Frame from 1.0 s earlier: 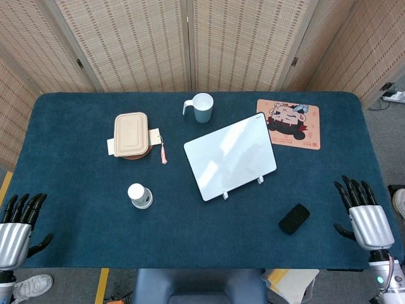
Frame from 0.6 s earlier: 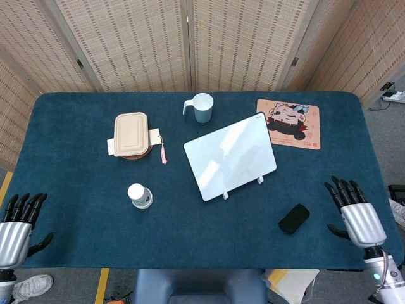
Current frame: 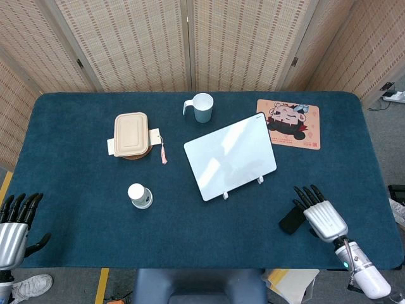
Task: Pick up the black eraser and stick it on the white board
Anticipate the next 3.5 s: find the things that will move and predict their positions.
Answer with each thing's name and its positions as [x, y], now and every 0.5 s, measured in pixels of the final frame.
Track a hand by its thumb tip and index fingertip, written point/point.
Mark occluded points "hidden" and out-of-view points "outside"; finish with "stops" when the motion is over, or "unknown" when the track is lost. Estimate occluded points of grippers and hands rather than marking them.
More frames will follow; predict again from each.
black eraser: [294, 219] [294, 219] [292, 216] [271, 188] [246, 167] [242, 160] stops
left robot hand: [50, 234]/[42, 194] [46, 236]/[37, 196] [46, 237]/[37, 197] [47, 237]/[38, 197] [45, 239]/[36, 199] [44, 242]/[34, 201] [45, 242]/[35, 201] [47, 241]/[37, 201]
right robot hand: [310, 229]/[294, 201] [297, 225]/[283, 203] [296, 223]/[284, 202] [275, 196]/[267, 175] [251, 175]/[244, 153] [247, 168]/[238, 144] [261, 183]/[250, 149] [282, 205]/[271, 167]

